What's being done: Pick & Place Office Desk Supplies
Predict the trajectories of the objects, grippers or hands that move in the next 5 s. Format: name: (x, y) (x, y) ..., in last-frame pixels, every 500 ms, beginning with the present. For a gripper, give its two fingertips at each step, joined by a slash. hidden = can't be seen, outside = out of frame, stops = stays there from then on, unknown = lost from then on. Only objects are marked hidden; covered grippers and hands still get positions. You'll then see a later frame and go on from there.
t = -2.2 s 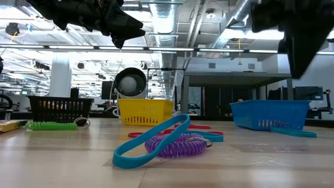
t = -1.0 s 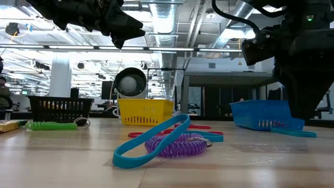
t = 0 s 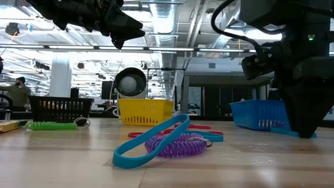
teal rubber band: (293, 133) (294, 133) (295, 128) (266, 85) (230, 58) (218, 14) (202, 5) hidden hidden hidden hidden
robot's left gripper: (144, 33)/(142, 27) (144, 33)/(141, 27) (144, 33)/(142, 27) (144, 33)/(142, 26) (144, 32)/(142, 25) (146, 27)/(143, 20) (157, 18)/(155, 10) (170, 10)/outside outside outside outside
robot's right gripper: (307, 146)/(299, 141) (306, 146)/(305, 146) (304, 128)/(304, 128) (272, 74)/(272, 74) (230, 47)/(230, 47) outside outside outside outside outside outside

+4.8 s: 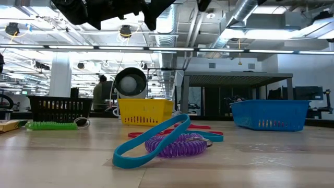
teal rubber band: hidden hidden hidden hidden (168, 42) (157, 82) (156, 93) hidden hidden hidden hidden
robot's left gripper: outside outside outside outside (167, 47)/(167, 47) (155, 76)/(155, 76) (153, 94)/(153, 94) (148, 88)/(150, 84) (148, 89)/(149, 84) (161, 18)/(155, 3) (177, 17)/outside
robot's right gripper: outside outside outside outside outside (213, 11)/(212, 23) (227, 18)/(227, 28) (233, 13)/(232, 22) (242, 20)/(242, 30) (332, 23)/outside outside

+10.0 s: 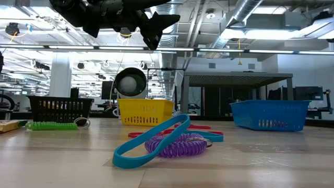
yellow crayon box: hidden hidden (316, 50) (280, 32) (241, 23) (216, 28) (195, 28) (185, 24) (183, 22) (188, 19) (171, 11)
robot's left gripper: (177, 15)/outside (177, 15)/outside outside (177, 8)/outside (187, 1)/outside (186, 17)/(193, 4) (182, 22)/(188, 14) (180, 26)/(185, 21) (182, 24)/(183, 23) (184, 23)/(185, 22) (167, 15)/(168, 14)
robot's right gripper: outside outside (321, 62)/outside (257, 21)/(269, 47) outside/(227, 15) (208, 13)/(215, 32) (187, 12)/(196, 28) (176, 4)/(186, 20) (177, 2)/(186, 19) outside/(185, 23) outside/(196, 7)

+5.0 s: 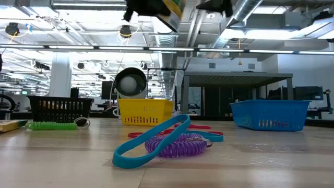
yellow crayon box: (171, 11) (124, 18) (98, 45) (72, 73) (72, 78) (61, 77) (61, 81) (61, 86) (59, 96) (57, 105) (57, 105)
robot's left gripper: (167, 15)/(168, 14) (115, 22)/(116, 21) (74, 51)/(74, 50) (61, 72)/(61, 72) (61, 76)/(61, 76) (50, 74)/(50, 74) (53, 75)/(54, 75) (55, 75)/(56, 75) (59, 77)/(60, 76) (59, 76)/(60, 78) (74, 34)/(76, 22)
robot's right gripper: outside/(196, 7) outside/(226, 11) (230, 10)/(235, 23) (238, 11)/(238, 11) (242, 5)/(242, 6) (244, 3)/(244, 4) (244, 3)/(244, 4) (244, 3)/(244, 4) outside outside outside

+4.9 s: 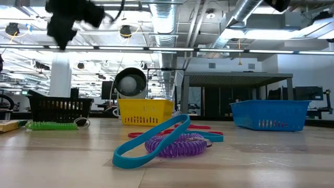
yellow crayon box: (7, 126) (7, 126) (7, 126) (7, 126) (7, 126) (7, 126) (7, 123) (6, 121) (5, 118) (8, 113) (11, 109)
robot's left gripper: (64, 51)/(66, 43) (68, 27)/(65, 12) (18, 67)/(3, 58) (2, 74)/outside outside outside outside outside outside outside outside
robot's right gripper: outside outside/(254, 7) outside/(248, 12) (251, 0)/(252, 12) (256, 1)/(255, 12) outside/(265, 4) outside outside outside outside outside

